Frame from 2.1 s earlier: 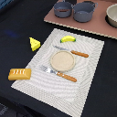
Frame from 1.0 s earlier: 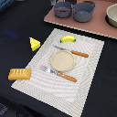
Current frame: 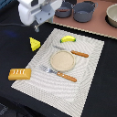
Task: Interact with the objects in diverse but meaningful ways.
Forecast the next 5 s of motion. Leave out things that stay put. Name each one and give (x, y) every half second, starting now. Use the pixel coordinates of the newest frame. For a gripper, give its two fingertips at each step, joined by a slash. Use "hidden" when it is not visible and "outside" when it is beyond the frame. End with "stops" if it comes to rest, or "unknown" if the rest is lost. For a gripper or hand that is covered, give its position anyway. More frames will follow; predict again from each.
yellow cheese wedge: (35, 44) (35, 44) (35, 44) (35, 44) (35, 44) (33, 46) (34, 43) (38, 35) (49, 18) hidden hidden
gripper: (39, 27)/(50, 20) (33, 38)/(45, 31) (28, 39)/(40, 32) (28, 40)/(40, 33) (28, 45)/(40, 38) (27, 49)/(37, 43) (28, 48)/(35, 45) (33, 37)/(40, 33) (45, 18)/(52, 14) (62, 2)/outside outside

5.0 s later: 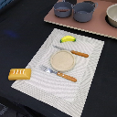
yellow cheese wedge: hidden hidden hidden (87, 0) (89, 1) (86, 11) (86, 11) (86, 11) (86, 11) (86, 11) hidden
gripper: outside outside outside outside outside (85, 5)/outside outside outside (88, 2)/outside (83, 15)/(93, 7) (79, 25)/(88, 16)

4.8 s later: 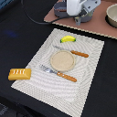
yellow toy banana: (68, 39) (68, 39) (68, 39) (68, 39) (68, 39) (68, 39) (68, 39) (70, 37) (76, 32) (72, 36) (62, 42)
gripper: (80, 21)/(90, 13) (77, 30)/(83, 21) (72, 35)/(78, 26) (70, 39)/(75, 30) (68, 41)/(73, 32) (68, 42)/(72, 33) (68, 41)/(71, 35) (72, 38)/(73, 36) (79, 29)/(80, 27) (74, 36)/(76, 33) (63, 42)/(64, 40)

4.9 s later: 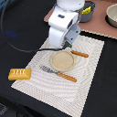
yellow toy banana: (63, 43) (55, 40) (47, 39) (43, 46) (39, 50) stops
gripper: (64, 43)/(66, 40) (55, 38)/(57, 36) (49, 38)/(51, 36) (45, 46)/(47, 44) (40, 50)/(43, 48) (37, 46)/(46, 38) (28, 50)/(39, 40) (19, 62)/(28, 49) (14, 75)/(19, 59) (16, 82)/(19, 66) (18, 81)/(20, 66)

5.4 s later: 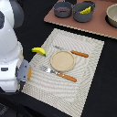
toy bread loaf: (20, 74) (22, 73) (29, 63) (40, 45) (50, 27) (51, 21) (51, 23) (52, 27) (52, 32) (53, 37) (53, 37)
gripper: (18, 82)/(20, 67) (19, 79)/(20, 70) (29, 68)/(29, 59) (42, 47)/(40, 39) (51, 29)/(47, 23) (56, 20)/(51, 15) (55, 25)/(50, 19) (54, 31)/(50, 26) (54, 34)/(50, 29) (58, 31)/(51, 23) (53, 25)/(56, 16)

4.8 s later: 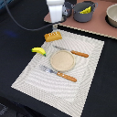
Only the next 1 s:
gripper: (56, 26)/(53, 17) (50, 26)/(58, 18) (49, 27)/(58, 19)

